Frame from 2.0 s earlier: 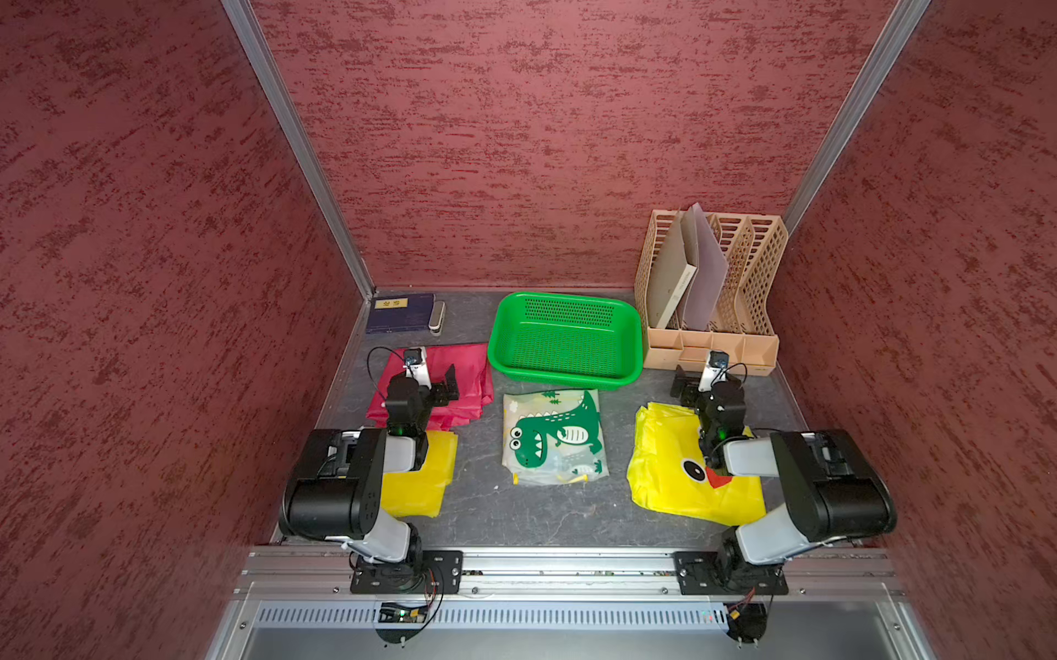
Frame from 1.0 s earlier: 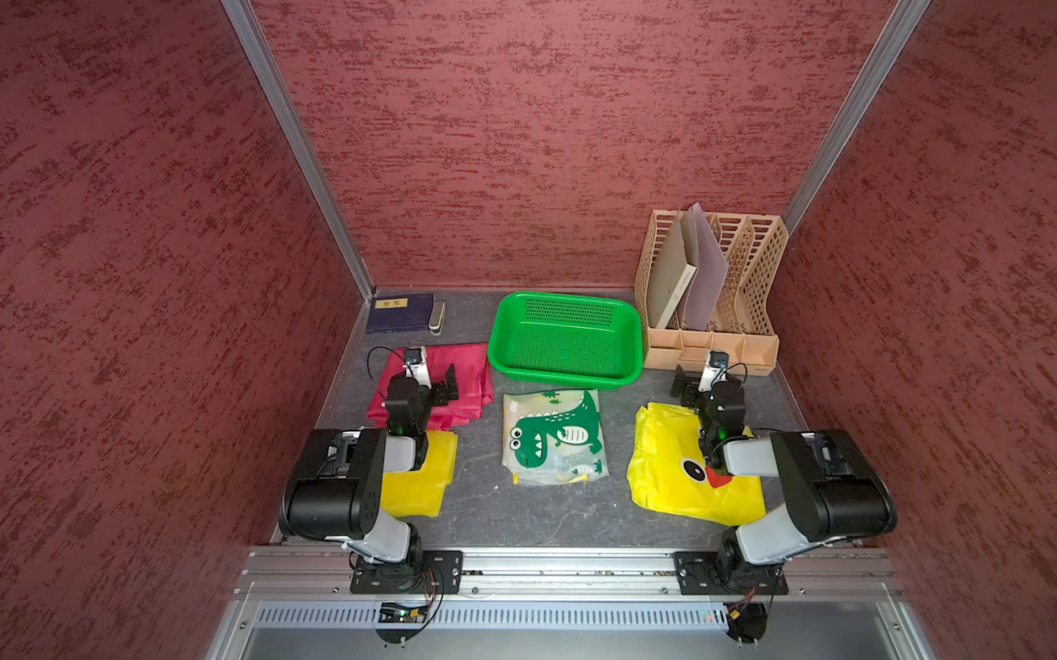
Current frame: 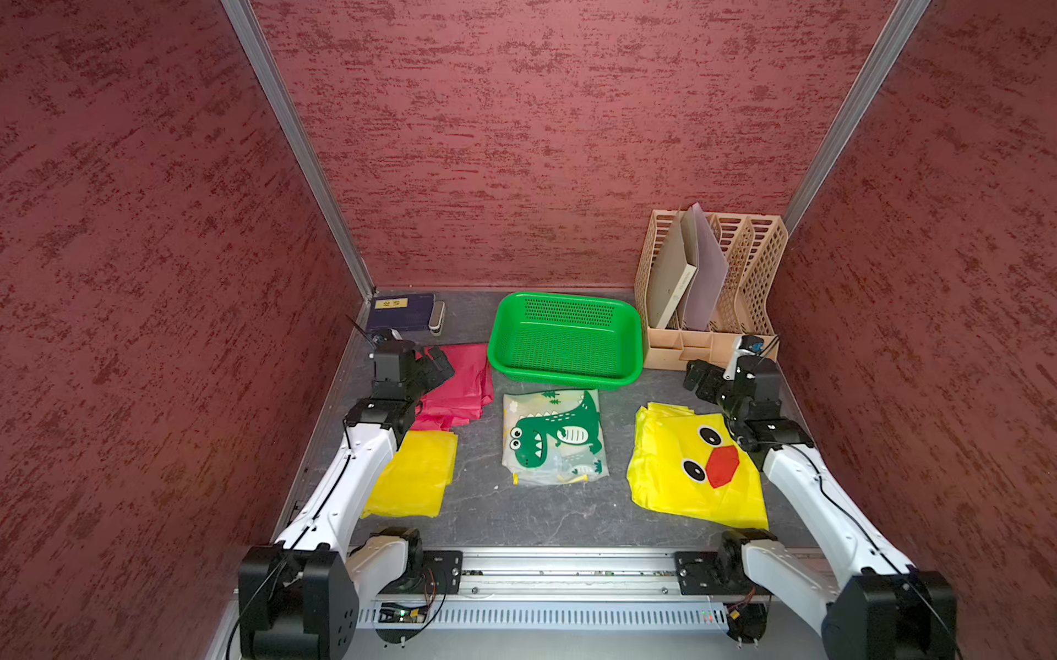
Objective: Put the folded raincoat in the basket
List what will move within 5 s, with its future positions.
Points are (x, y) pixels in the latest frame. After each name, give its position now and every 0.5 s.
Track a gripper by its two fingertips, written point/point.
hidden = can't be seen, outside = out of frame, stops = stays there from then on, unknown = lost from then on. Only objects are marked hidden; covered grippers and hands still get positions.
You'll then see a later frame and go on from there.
green dinosaur raincoat: (555, 436) (555, 436) (555, 436) (555, 436) (560, 436) (562, 436) (563, 437) (568, 441) (568, 420) (567, 384) (566, 343)
robot's left gripper: (407, 376)/(444, 355) (479, 417)/(514, 402) (497, 442)/(531, 430) (502, 453)/(536, 441) (515, 448)/(547, 439) (521, 450)/(543, 445) (536, 453)/(539, 453) (541, 458)/(544, 458) (540, 438)/(543, 438) (541, 398)/(544, 398) (543, 351)/(546, 350)
robot's right gripper: (689, 363)/(728, 377) (645, 394)/(671, 403) (604, 428)/(630, 433) (583, 441)/(612, 445) (572, 440)/(598, 443) (578, 442)/(591, 444) (580, 445)/(583, 445) (580, 453)/(583, 453) (582, 435)/(585, 435) (583, 400)/(587, 400) (585, 352)/(588, 353)

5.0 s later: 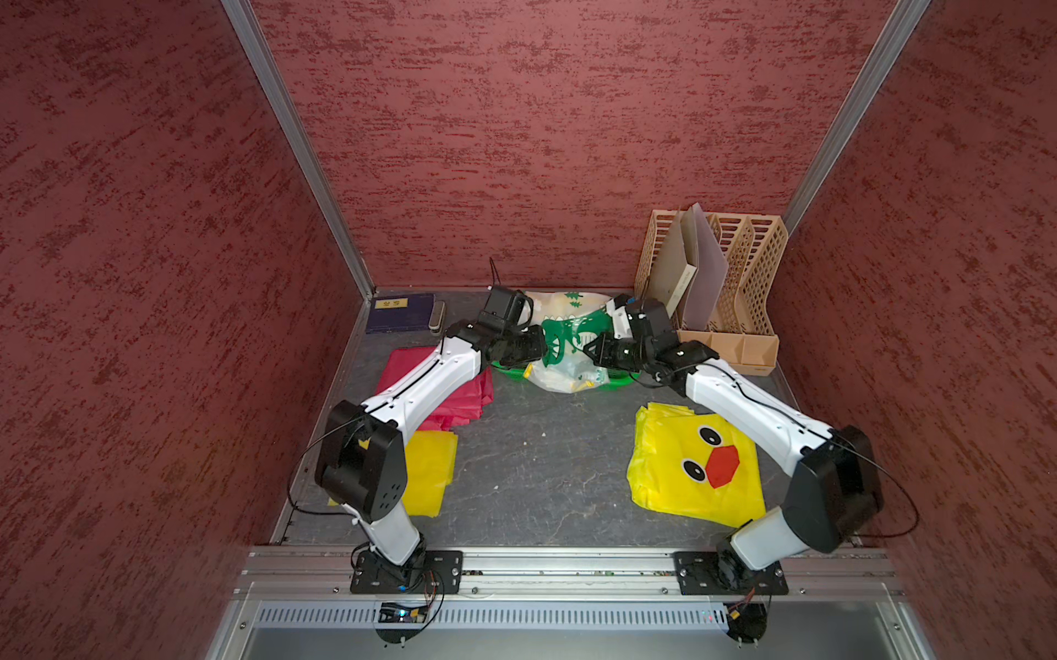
robot's left gripper: (543, 349)/(546, 348) (541, 329)/(544, 328) (539, 332)/(541, 331) (536, 335)/(546, 331) (525, 325)/(558, 317) (525, 313)/(558, 306) (538, 332)/(569, 322) (529, 341)/(562, 335) (526, 359)/(560, 354) (536, 399)/(573, 400) (539, 403)/(575, 404)
robot's right gripper: (584, 350)/(587, 351) (581, 333)/(583, 334) (579, 336)/(581, 337) (575, 346)/(587, 351) (582, 345)/(603, 351) (591, 324)/(612, 330) (597, 355)/(617, 361) (626, 369)/(648, 371) (648, 411)/(669, 416) (666, 439)/(670, 441) (664, 463)/(672, 466)

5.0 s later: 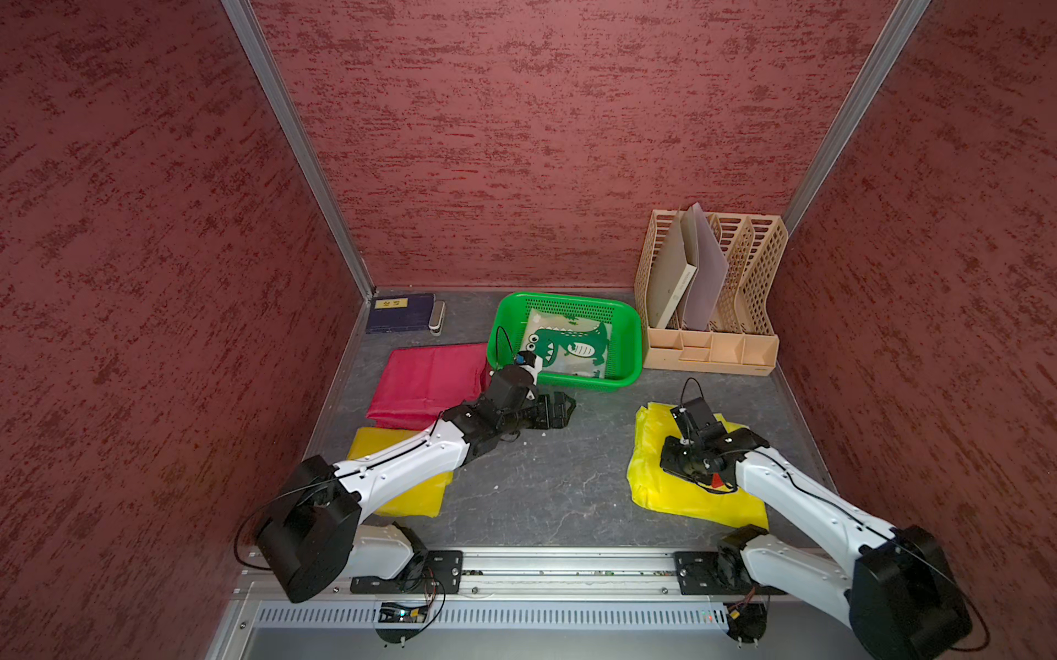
yellow duck raincoat: (695, 465) (682, 462) (677, 460) (663, 455) (643, 451) (617, 454) stops
robot's left gripper: (539, 404)/(575, 404) (538, 410)/(574, 410) (536, 418)/(571, 418) (534, 418)/(570, 417) (523, 424)/(558, 420) (516, 435)/(550, 432) (537, 444)/(572, 444) (548, 449)/(583, 447) stops
robot's right gripper: (664, 463)/(672, 466) (634, 457)/(643, 460) (642, 431)/(654, 434) (635, 442)/(644, 445) (601, 442)/(610, 444) (569, 448)/(581, 451) (620, 414)/(645, 421) (662, 430)/(687, 441) (653, 429)/(676, 439) (652, 434)/(675, 446) (647, 447)/(673, 461)

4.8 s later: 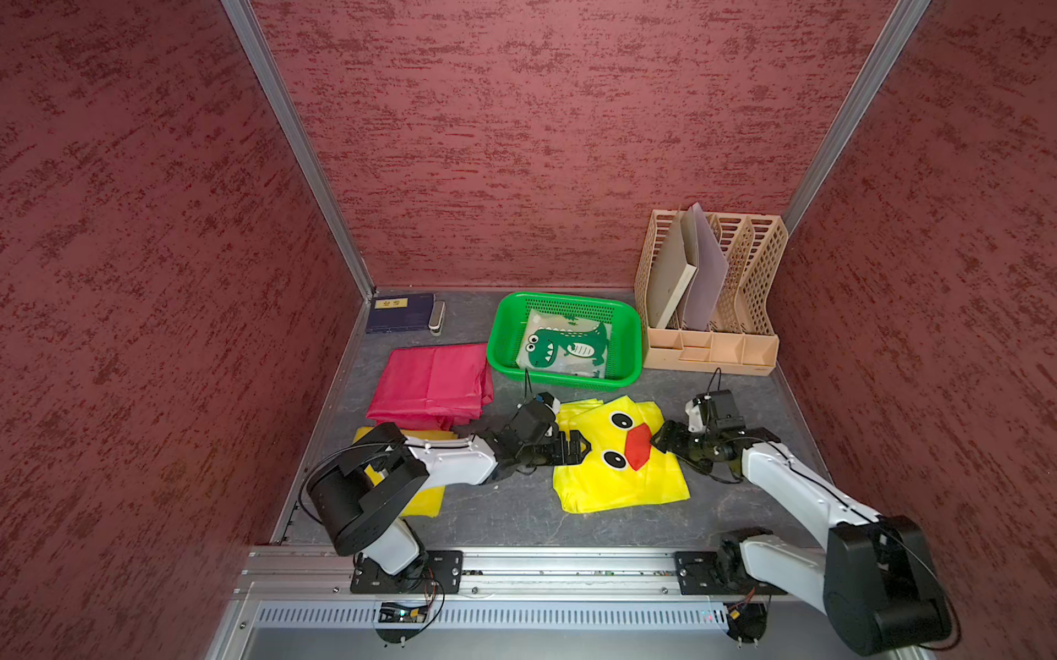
yellow duck raincoat: (618, 454) (603, 454) (596, 454) (599, 453) (601, 455) (604, 459) (604, 457) (607, 451) (608, 442) (600, 427) (585, 400)
robot's left gripper: (556, 451)/(589, 449) (532, 454)/(568, 451) (540, 447)/(574, 444) (546, 447)/(573, 445) (560, 449)/(575, 449) (568, 455)/(570, 455) (574, 453)/(576, 453) (577, 444)/(579, 445) (577, 436)/(580, 437) (568, 419)/(571, 419) (559, 393)/(562, 393)
robot's right gripper: (651, 441)/(677, 456) (629, 458)/(657, 470) (628, 453)/(659, 466) (627, 450)/(656, 462) (630, 455)/(652, 464) (644, 463)/(646, 463) (645, 459)/(647, 460) (650, 454)/(651, 455) (653, 446)/(654, 446) (645, 429)/(647, 430) (622, 401)/(624, 402)

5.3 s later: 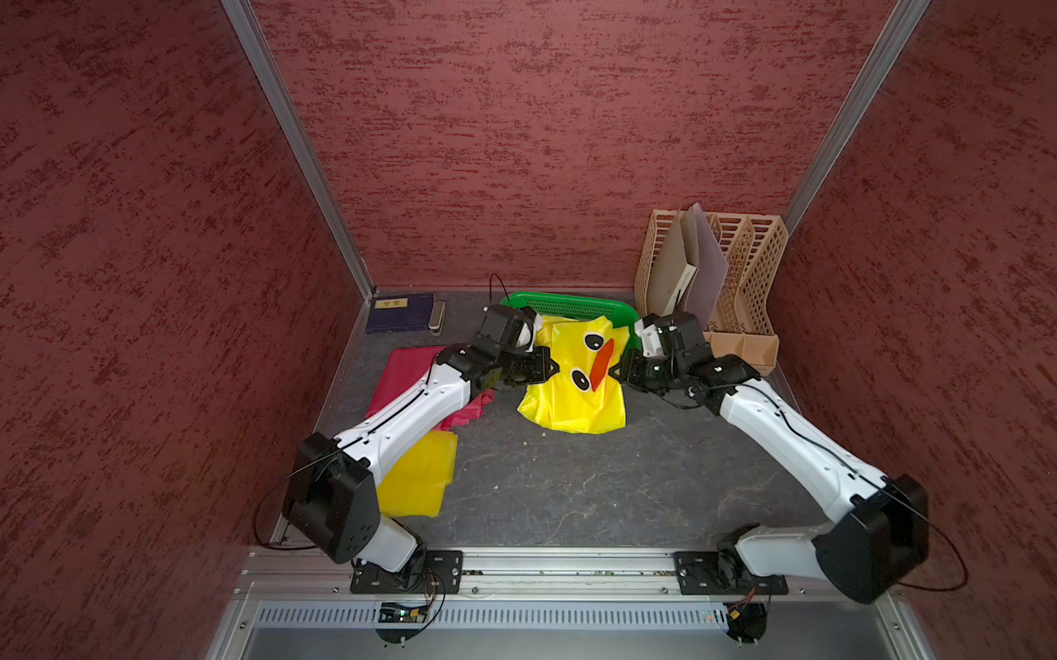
yellow duck raincoat: (576, 375) (568, 337) stops
robot's left gripper: (555, 369)/(557, 368) (548, 329)/(550, 329) (537, 323)/(540, 322) (522, 337)/(548, 332) (514, 314)/(548, 308) (534, 311)/(562, 301) (511, 308)/(544, 300) (438, 385)/(476, 366) (395, 417)/(434, 389) (406, 422)/(441, 394) (394, 423)/(430, 393)
robot's right gripper: (611, 372)/(612, 372) (601, 335)/(602, 336) (599, 331)/(600, 332) (599, 342)/(602, 344) (604, 317)/(620, 325) (596, 326)/(612, 333) (581, 325)/(598, 332) (518, 409)/(539, 410) (463, 456)/(486, 457) (447, 457)/(470, 457) (442, 455)/(458, 456)

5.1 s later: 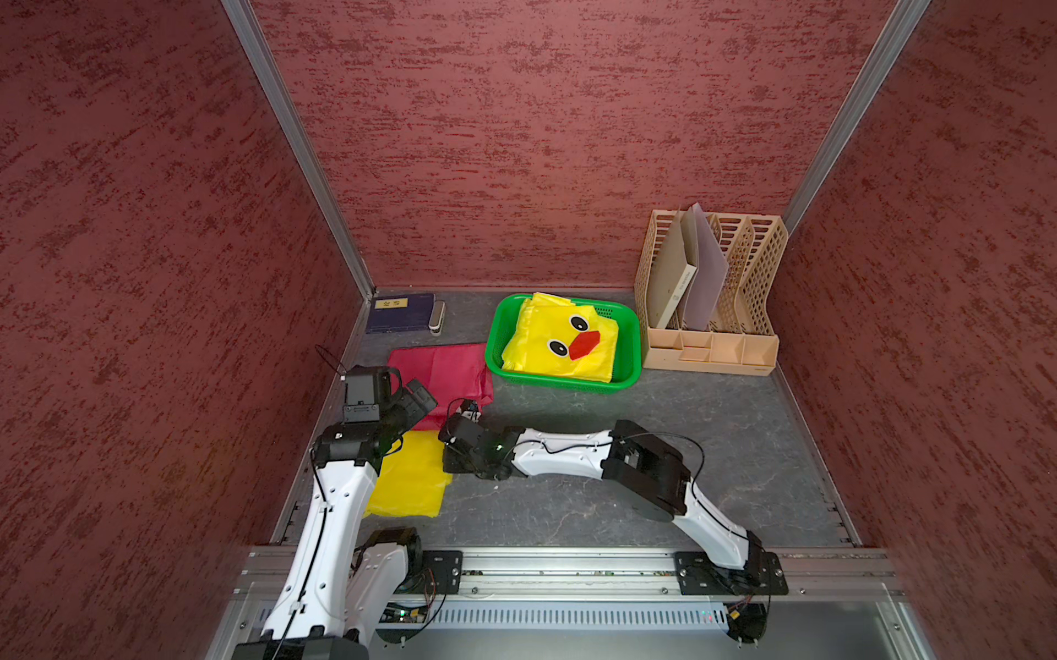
plain yellow raincoat: (395, 472) (403, 474) (473, 477) (535, 478) (567, 475) (573, 474) stops
robot's left gripper: (392, 424)/(428, 393) (395, 428)/(429, 397) (421, 429)/(459, 404) (461, 429)/(501, 411) (500, 430)/(538, 418) (517, 448)/(554, 440) (511, 470)/(549, 465) (511, 481)/(549, 476) (525, 469)/(561, 465) (534, 465)/(557, 463) (539, 470)/(551, 470)
robot's right gripper: (446, 456)/(456, 456) (462, 458)/(462, 458) (525, 463)/(525, 463) (596, 469)/(596, 469) (625, 459)/(627, 459) (614, 458)/(645, 463) (622, 464)/(660, 475) (612, 475)/(647, 486) (604, 465)/(633, 476) (604, 465)/(620, 471) (612, 474)/(614, 474)

